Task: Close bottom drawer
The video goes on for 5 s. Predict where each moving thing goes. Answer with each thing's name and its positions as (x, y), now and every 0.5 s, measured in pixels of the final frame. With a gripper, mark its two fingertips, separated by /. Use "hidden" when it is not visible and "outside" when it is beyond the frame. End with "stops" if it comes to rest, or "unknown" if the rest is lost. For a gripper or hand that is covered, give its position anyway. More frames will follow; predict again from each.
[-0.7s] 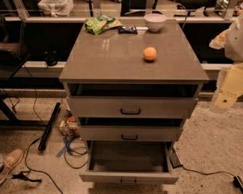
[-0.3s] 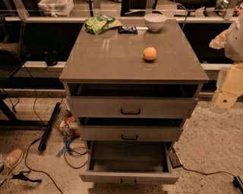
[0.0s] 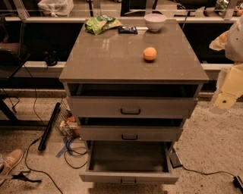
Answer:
white robot gripper with yellow fingers: (217, 112)/(213, 106) (191, 142)/(187, 136) (179, 155)/(176, 150) (171, 161)/(169, 156) (158, 169)/(156, 165) (148, 176)/(146, 172) (144, 179)/(142, 175) (140, 182)/(139, 178) (141, 187)/(139, 184) (143, 192)/(142, 189) (142, 192)/(141, 189)

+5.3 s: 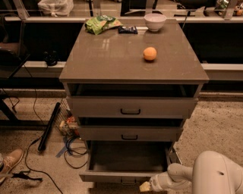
grey drawer with black handle: (129, 162) (129, 161) (129, 158) (129, 154) (129, 148) (129, 148) (129, 147) (129, 146) stops
white robot gripper with yellow fingers: (141, 191)/(140, 188) (142, 190)/(141, 186) (144, 184)/(143, 180) (145, 176)/(145, 173) (144, 167)/(143, 164) (145, 166)/(144, 163) (147, 164)/(146, 161) (148, 161)/(147, 158) (150, 159)/(148, 156) (153, 162)/(152, 158) (154, 163)/(153, 160)

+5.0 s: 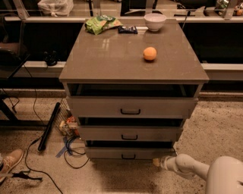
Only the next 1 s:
white robot gripper with yellow fingers: (154, 163)/(153, 160) (153, 160)/(152, 157) (151, 156)/(150, 153)

